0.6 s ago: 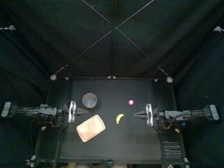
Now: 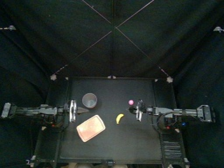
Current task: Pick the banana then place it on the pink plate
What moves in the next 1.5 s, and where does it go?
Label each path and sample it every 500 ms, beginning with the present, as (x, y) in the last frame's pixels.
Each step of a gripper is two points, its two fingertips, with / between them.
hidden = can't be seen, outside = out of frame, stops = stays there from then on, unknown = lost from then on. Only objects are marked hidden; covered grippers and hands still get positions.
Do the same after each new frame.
right gripper: (126, 108)/(126, 109) (128, 100)/(127, 108) (123, 107)/(124, 115) (118, 113)/(122, 122)

